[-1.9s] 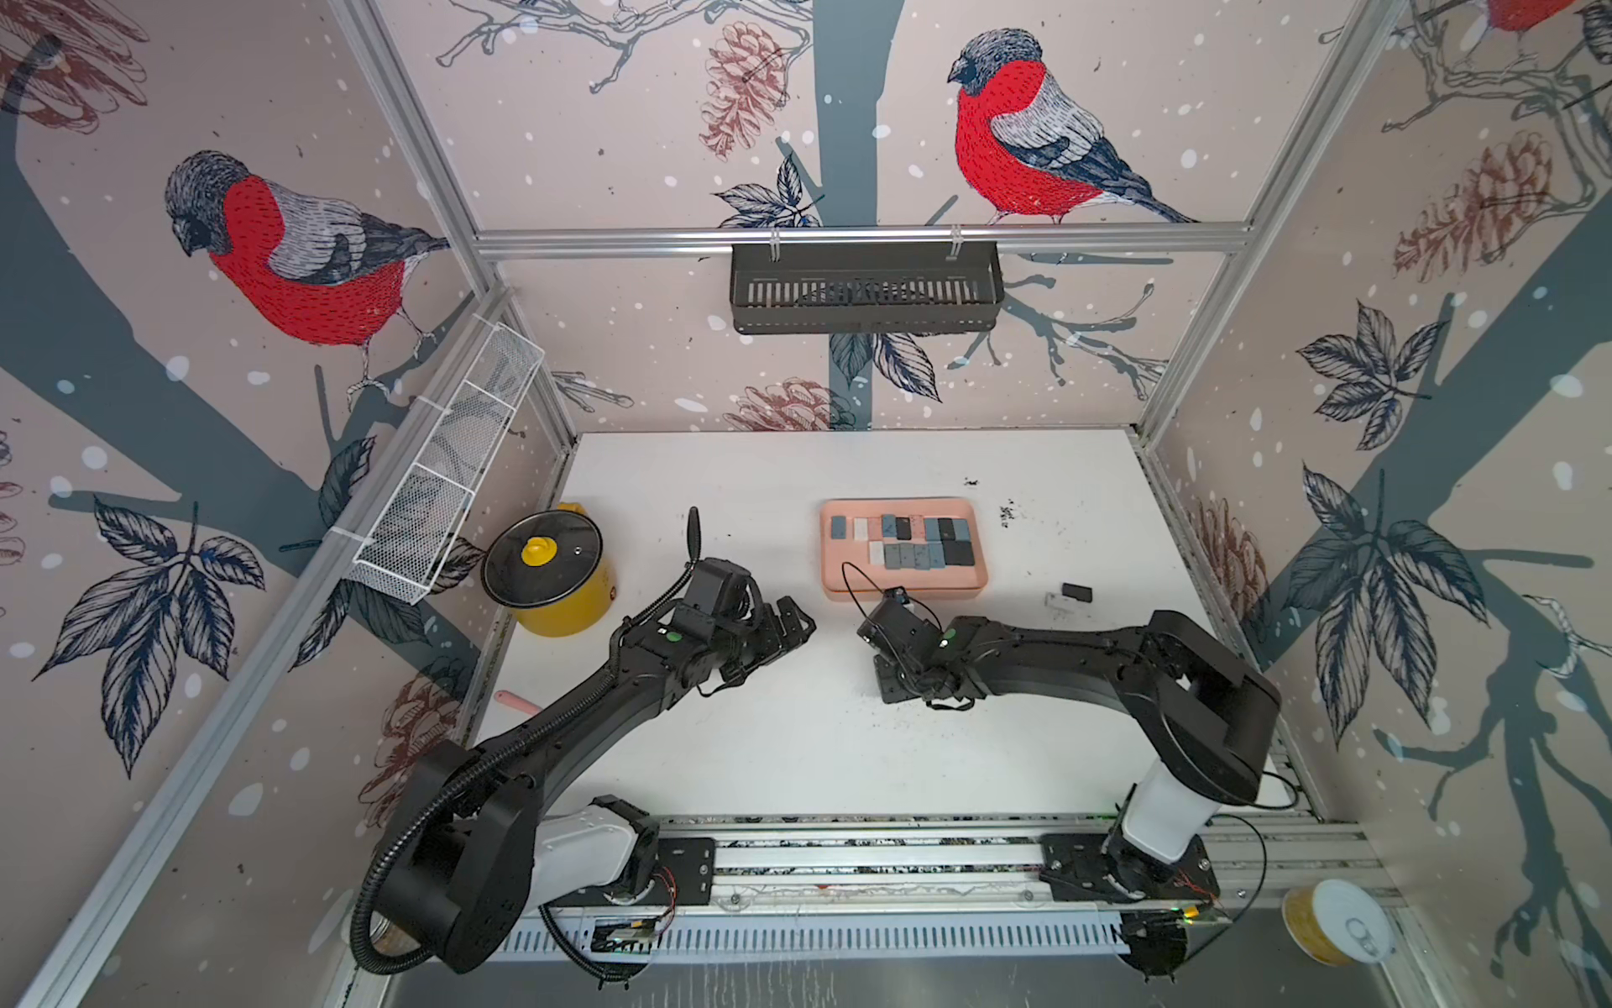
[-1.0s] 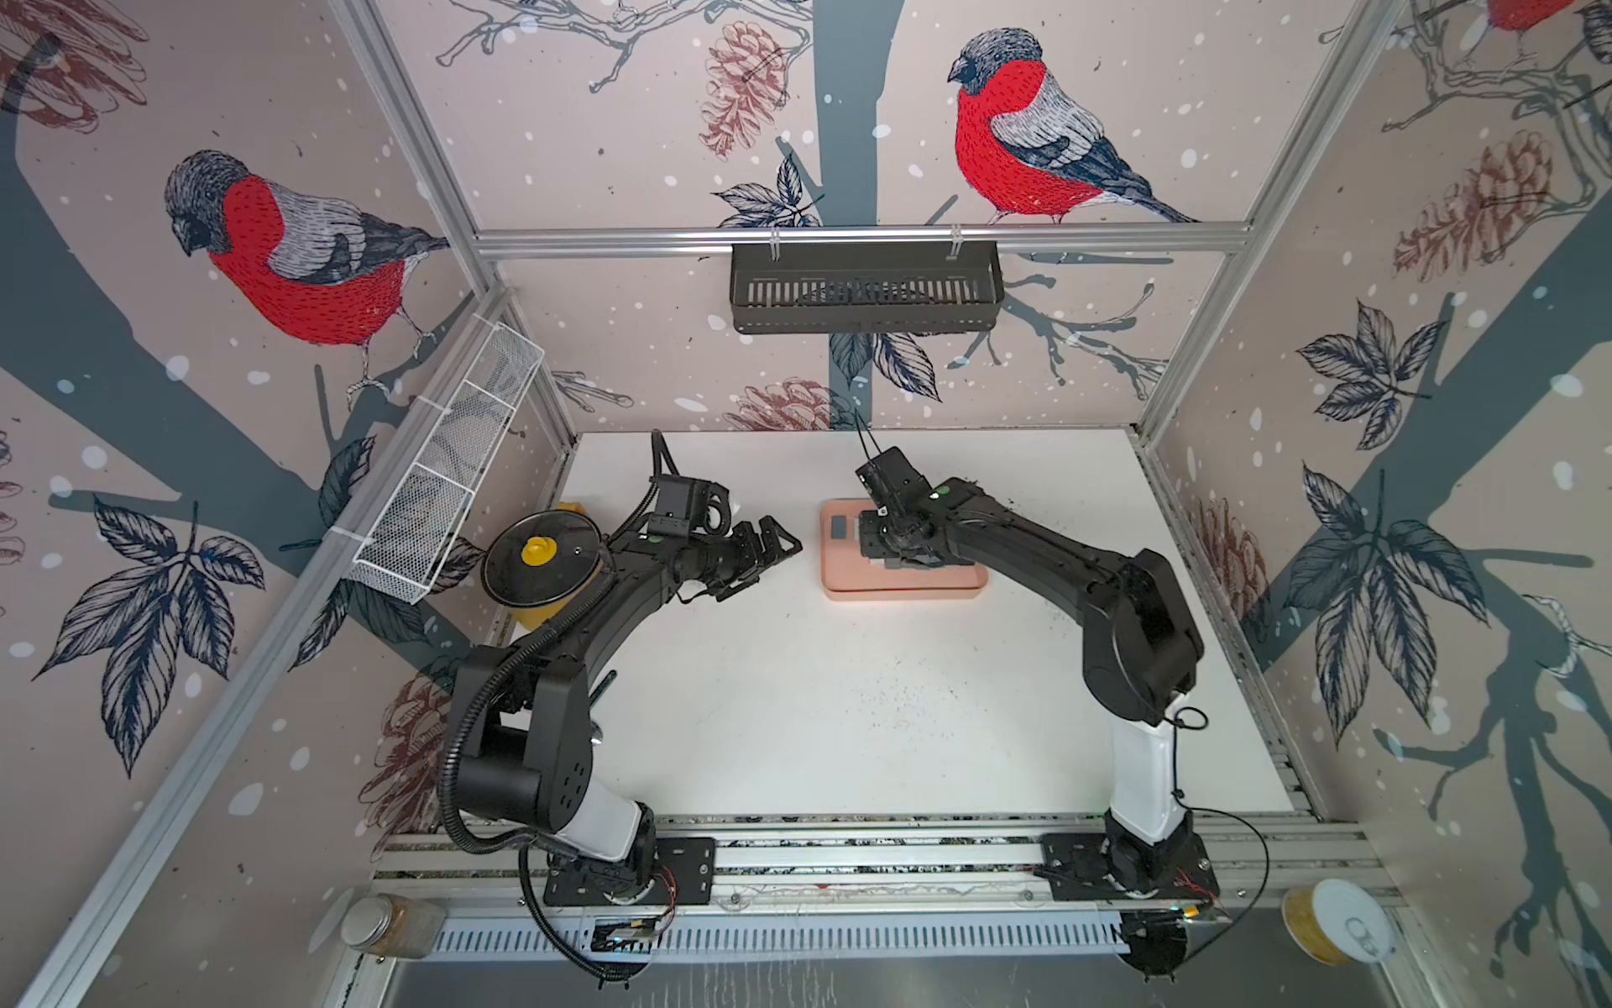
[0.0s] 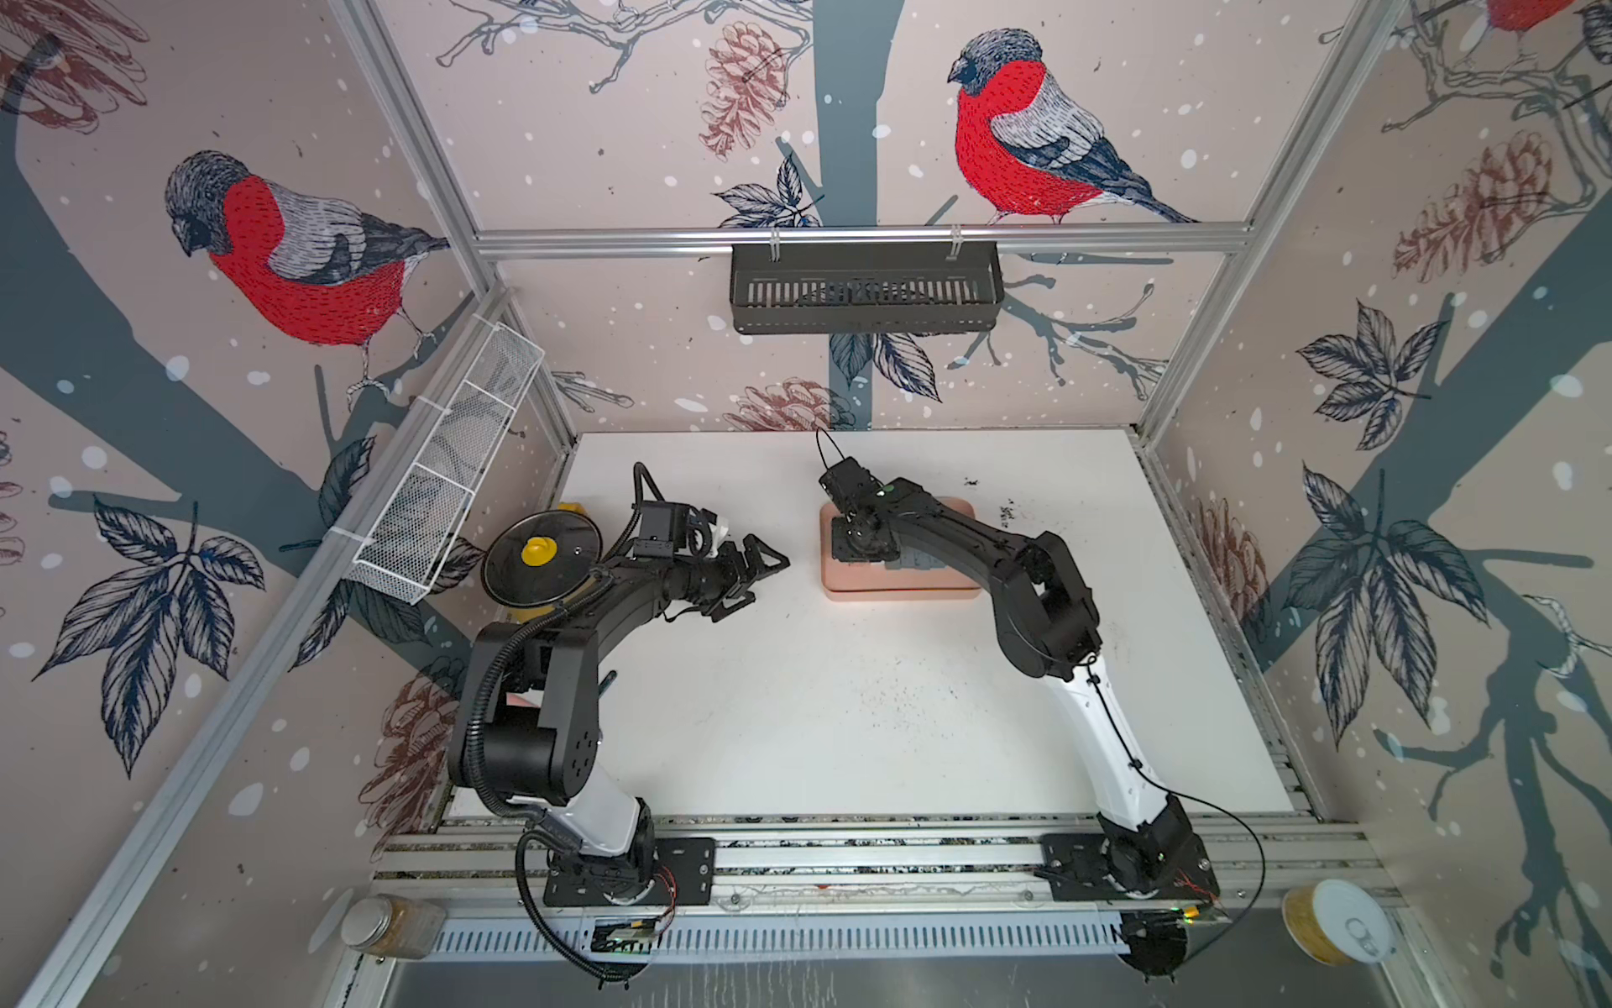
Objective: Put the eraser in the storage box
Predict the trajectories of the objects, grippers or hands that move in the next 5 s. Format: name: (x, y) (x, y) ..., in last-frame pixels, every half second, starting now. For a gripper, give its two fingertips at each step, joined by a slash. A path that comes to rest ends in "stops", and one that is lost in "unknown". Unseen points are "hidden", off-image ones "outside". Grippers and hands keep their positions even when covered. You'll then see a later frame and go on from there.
left gripper: (756, 537)/(788, 562) (756, 537)/(788, 562) (753, 534)/(788, 559) (750, 534)/(785, 559) (748, 534)/(783, 559) (746, 534)/(781, 559) (743, 528)/(778, 552) (738, 519)/(773, 542) (821, 466)/(844, 491) (892, 479)/(914, 507) (893, 487)/(916, 514)
right gripper: (836, 559)/(851, 559) (836, 557)/(851, 559) (831, 552)/(846, 554) (832, 553)/(848, 556) (830, 560)/(847, 562) (836, 561)/(854, 562) (830, 538)/(849, 539) (856, 501)/(876, 504) (980, 499)/(995, 509) (1045, 534)/(1060, 544) (1030, 564)/(1049, 574)

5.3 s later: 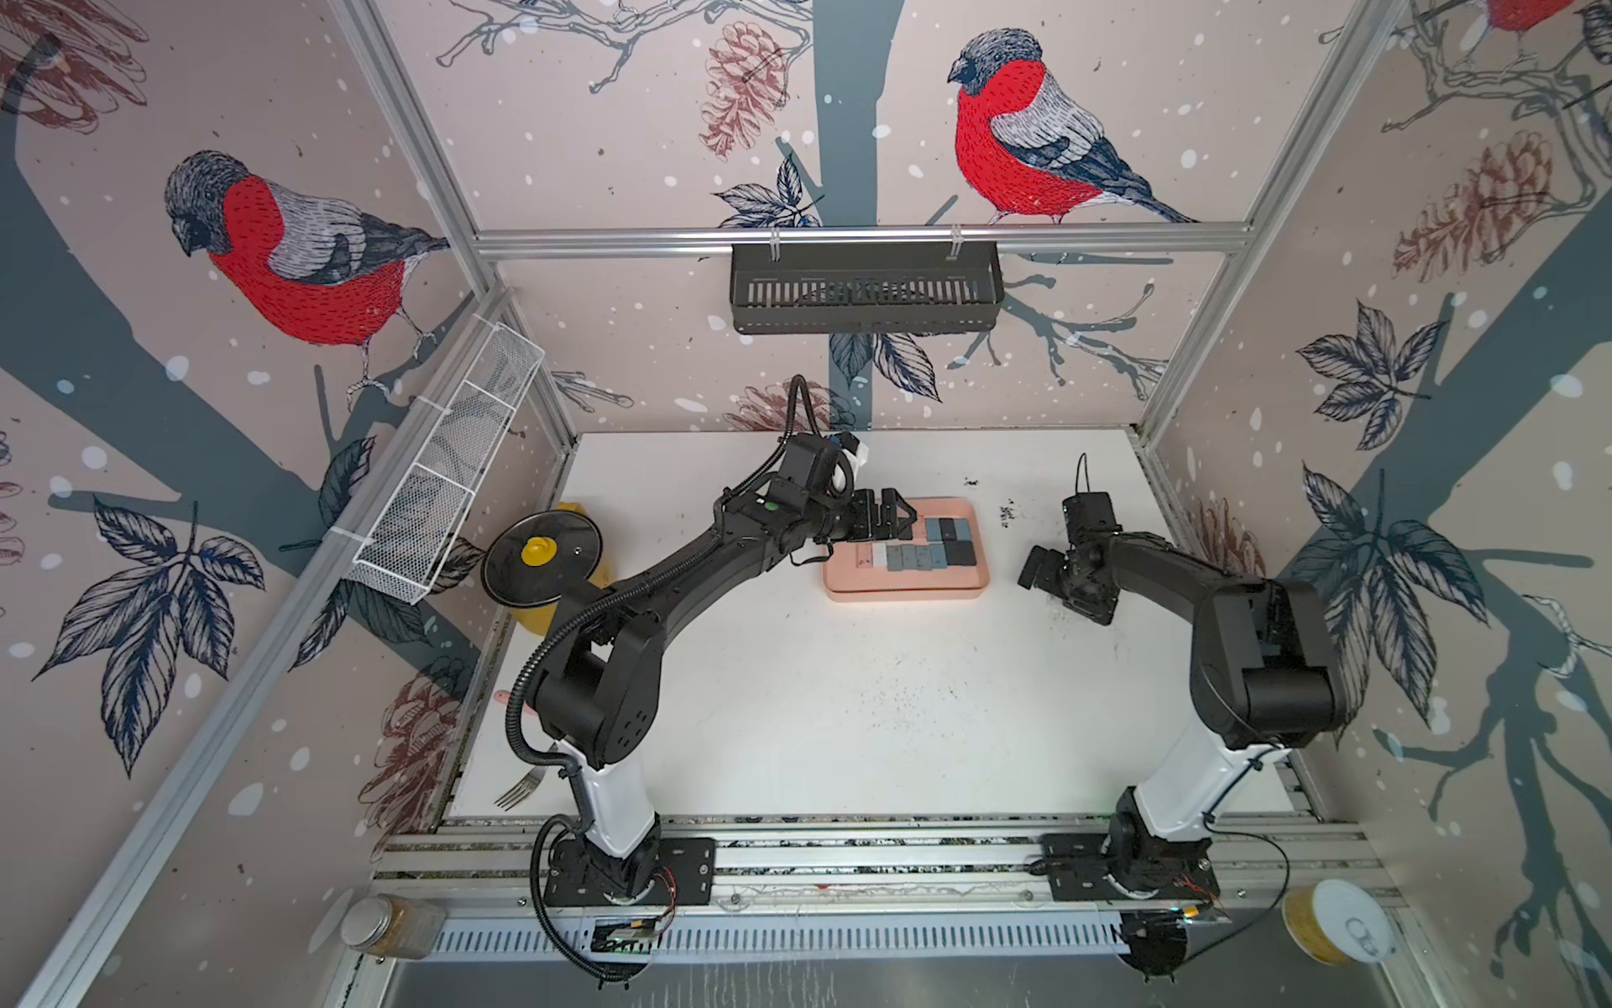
white eraser: (1055, 600) hidden (1055, 600) (1055, 600) (1049, 595) hidden hidden hidden (992, 605) (990, 605) hidden
left gripper: (894, 491)/(917, 519) (894, 491)/(917, 519) (894, 491)/(918, 519) (894, 491)/(919, 519) (894, 491)/(919, 519) (895, 491)/(919, 519) (897, 491)/(920, 519) (896, 490)/(921, 518) (891, 487)/(916, 515) (857, 466)/(884, 491) (842, 457)/(870, 482)
right gripper: (1020, 582)/(1043, 592) (999, 573)/(1019, 583) (1010, 573)/(1030, 583) (1036, 579)/(1056, 591) (1027, 575)/(1049, 587) (1007, 575)/(1029, 585) (995, 584)/(1015, 591) (984, 591)/(1006, 599) (975, 587)/(997, 597) (965, 560)/(987, 568) (974, 601)/(995, 603)

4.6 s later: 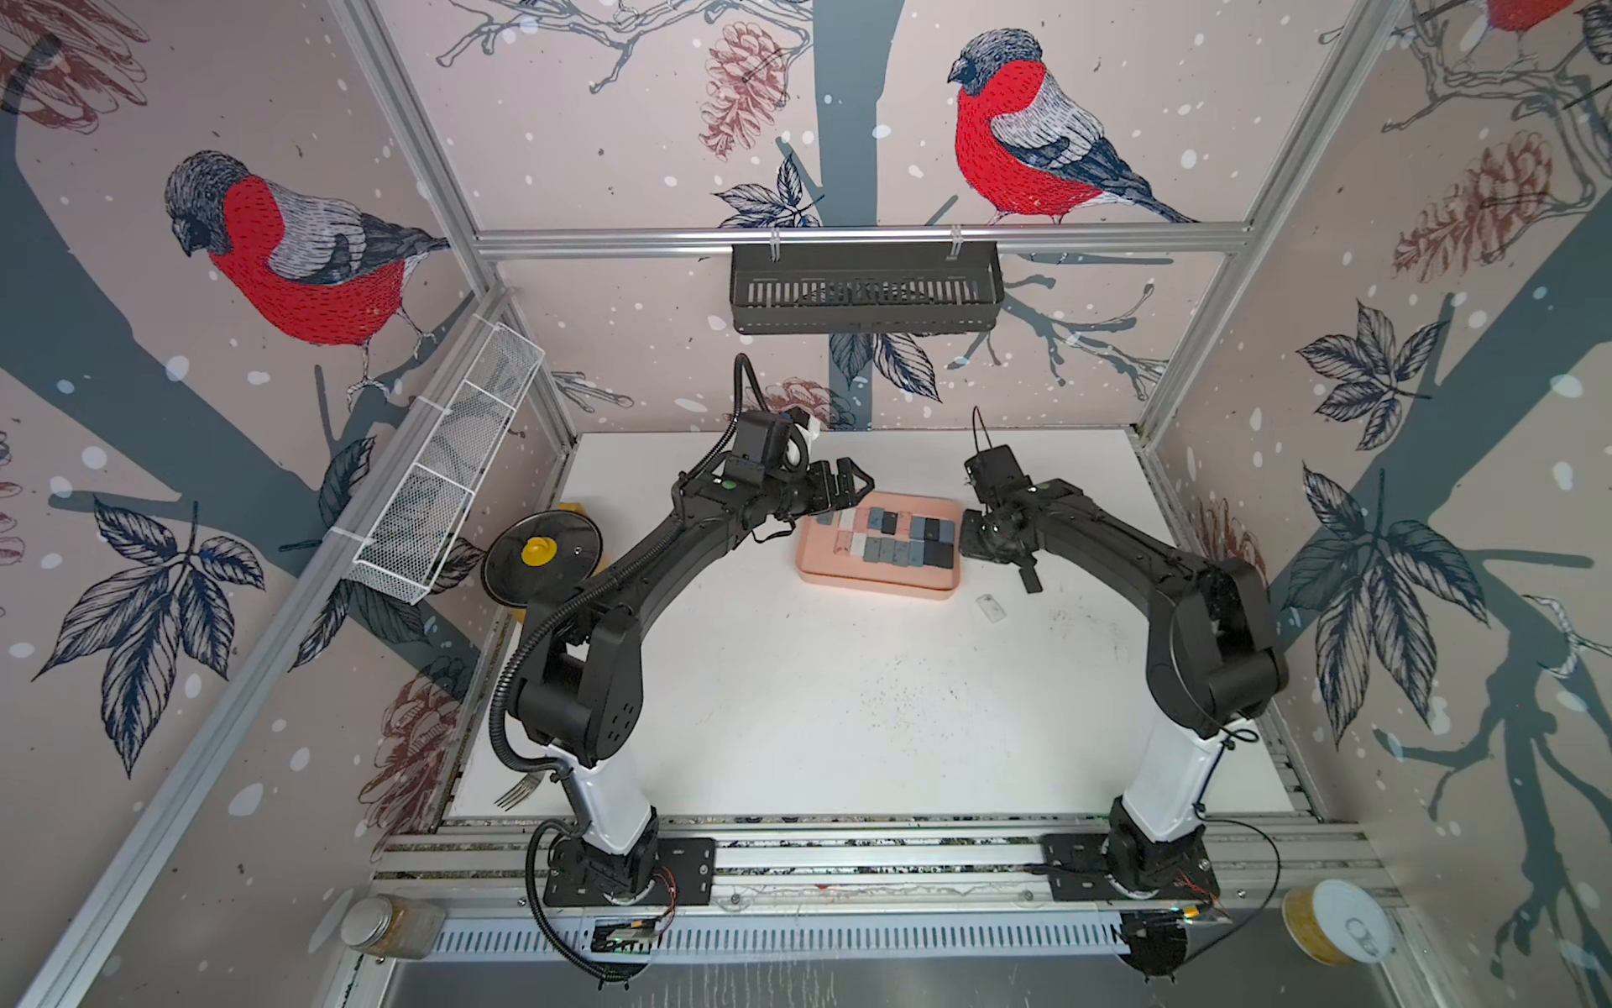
white eraser: (990, 605) hidden hidden hidden hidden (871, 527) (848, 533) (824, 539) stops
left gripper: (846, 459)/(874, 484) (841, 456)/(869, 481) (841, 456)/(869, 481) (828, 453)/(856, 478) (799, 448)/(829, 471) (770, 442)/(802, 465) (763, 441)/(796, 462) (764, 442)/(797, 462) (810, 454)/(844, 477) (855, 467)/(891, 492) (860, 468)/(895, 493)
right gripper: (962, 552)/(985, 559) (977, 615)/(997, 615) (972, 612)/(989, 612) (950, 593)/(965, 594) (909, 557)/(924, 560) (867, 521)/(882, 526) (836, 511)/(852, 518) (814, 506)/(832, 516) (899, 541)/(919, 548) (984, 575)/(1006, 580) (998, 571)/(1017, 576)

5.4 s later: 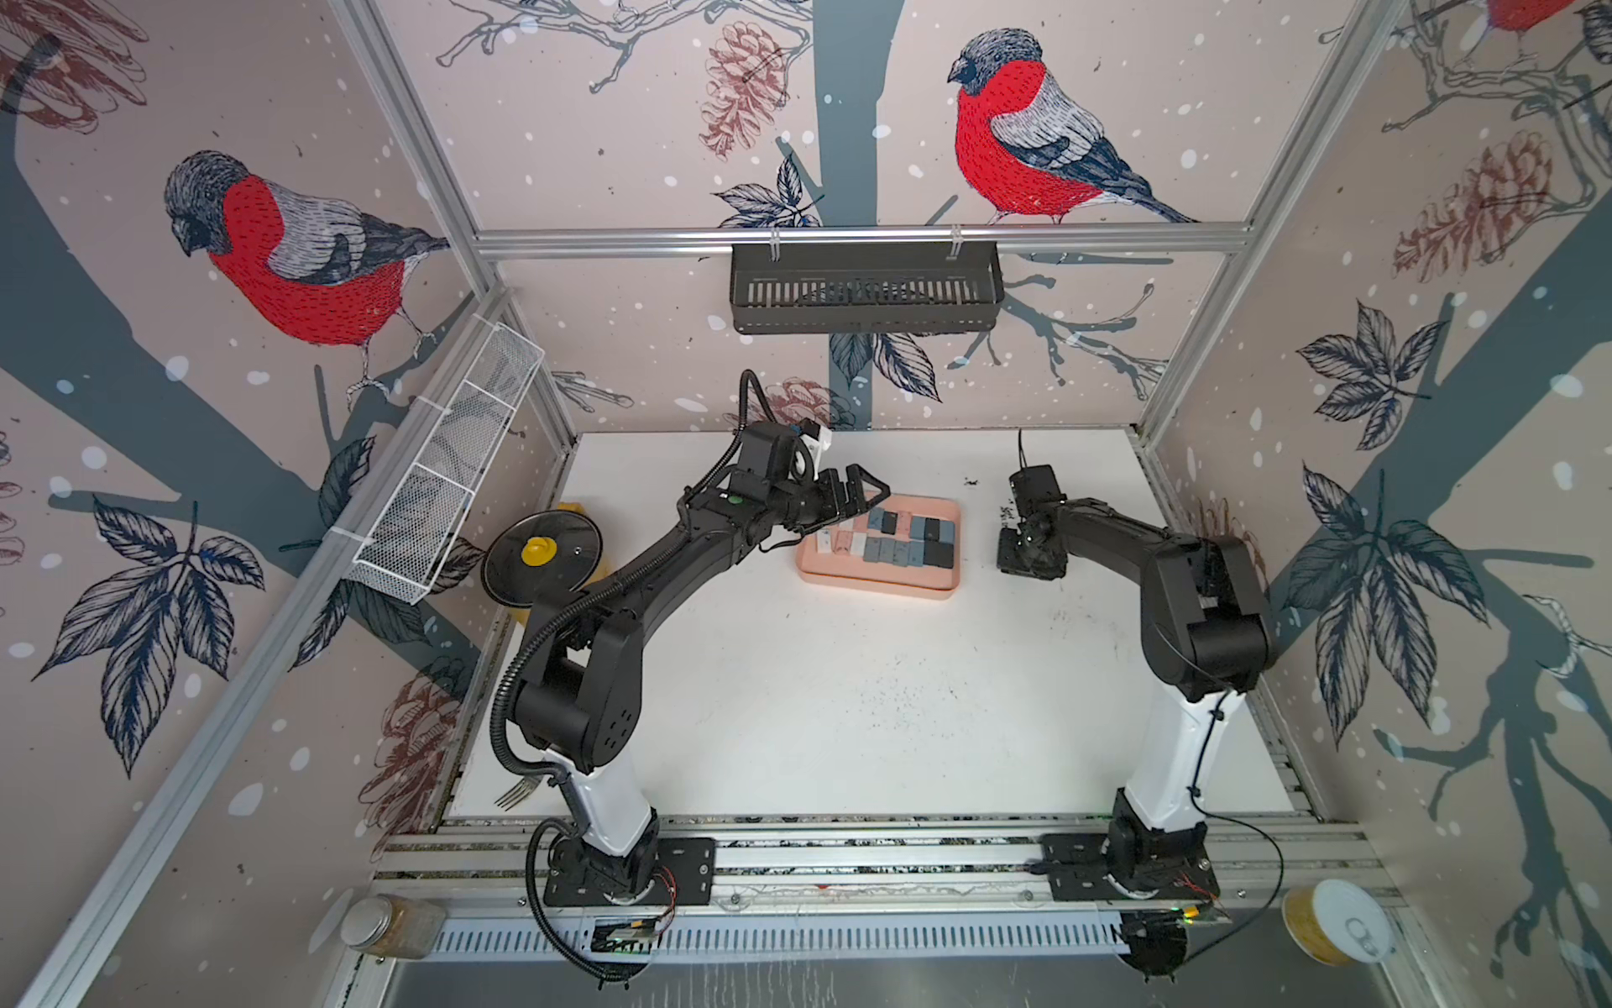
black eraser: hidden (1015, 564) (947, 534) (884, 554) (889, 559) (885, 560) (881, 562) (872, 566) (871, 567) stops
left gripper: (856, 466)/(889, 491) (851, 464)/(884, 486) (803, 454)/(836, 474) (743, 476)/(776, 496) (743, 481)/(776, 504) stops
right gripper: (1000, 570)/(1017, 575) (1000, 559)/(1020, 562) (937, 527)/(955, 529) (866, 544)/(887, 547) (879, 557)/(897, 557) (874, 558)/(893, 558) (869, 559)/(888, 559) (859, 563)/(879, 563) (858, 560)/(879, 560) (849, 561)/(871, 563) (844, 562)/(866, 566)

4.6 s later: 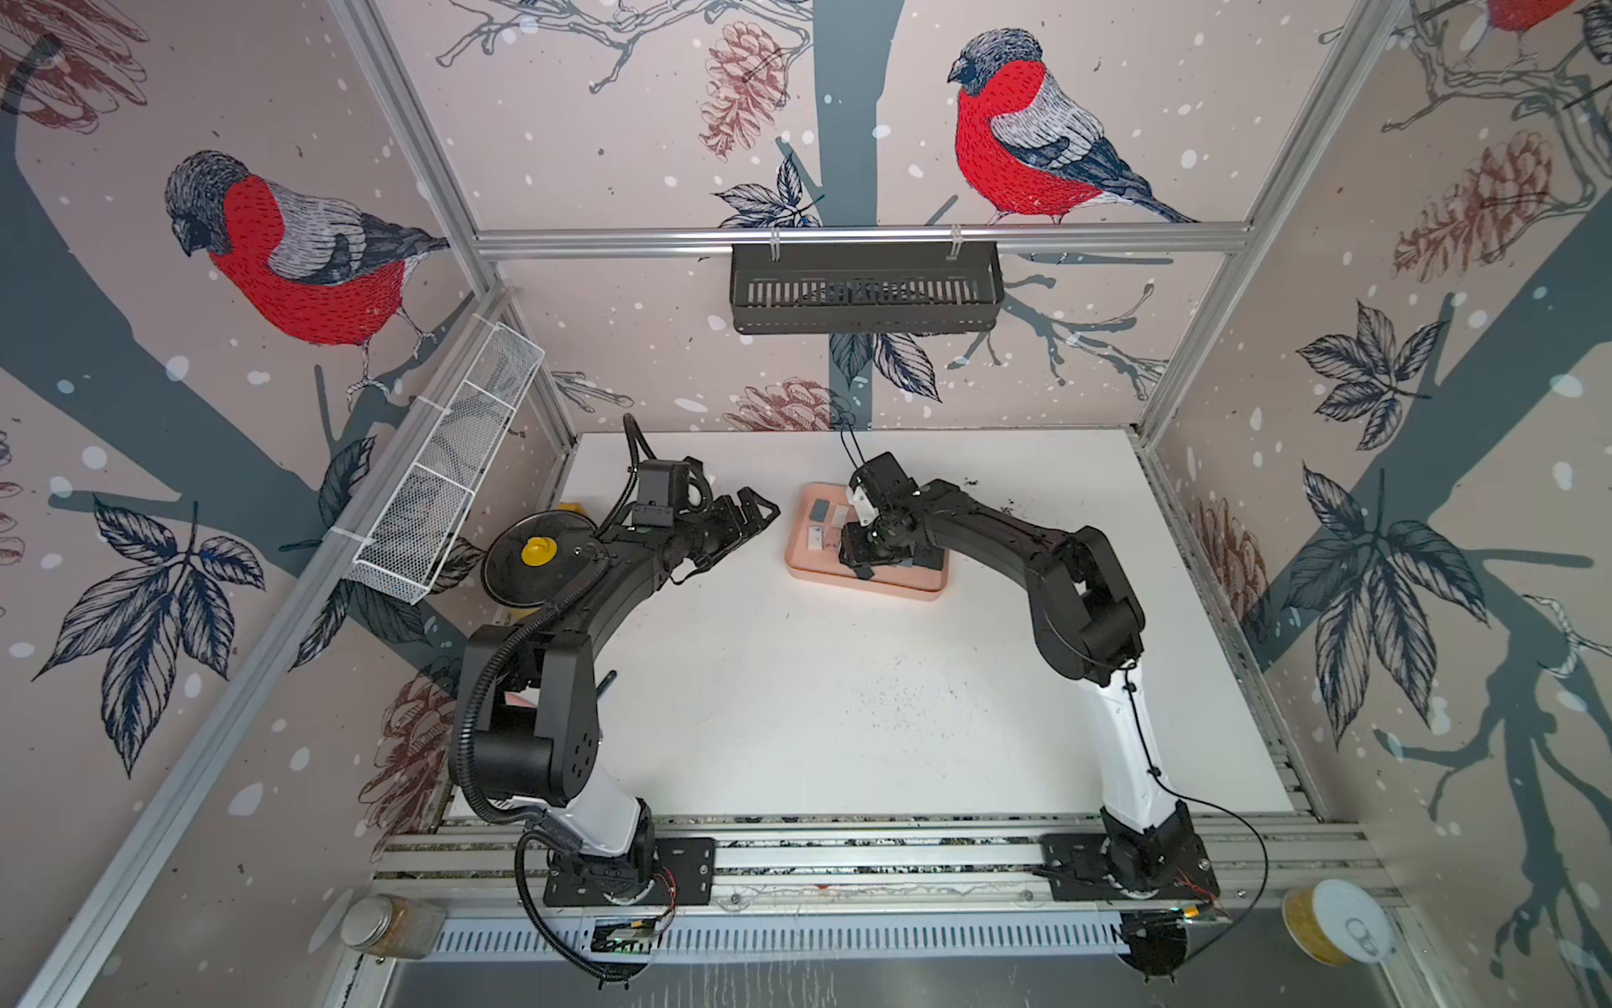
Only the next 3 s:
left gripper: (746, 489)/(778, 512) (746, 489)/(778, 512) (728, 495)/(761, 515) (684, 509)/(720, 523) (640, 524)/(678, 532) (636, 537)/(678, 544) (631, 549)/(678, 557)
right gripper: (846, 562)/(869, 564) (843, 562)/(866, 566) (874, 560)/(895, 566) (956, 555)/(974, 563) (1038, 549)/(1053, 559) (1057, 551)/(1083, 560) (1076, 554)/(1114, 562)

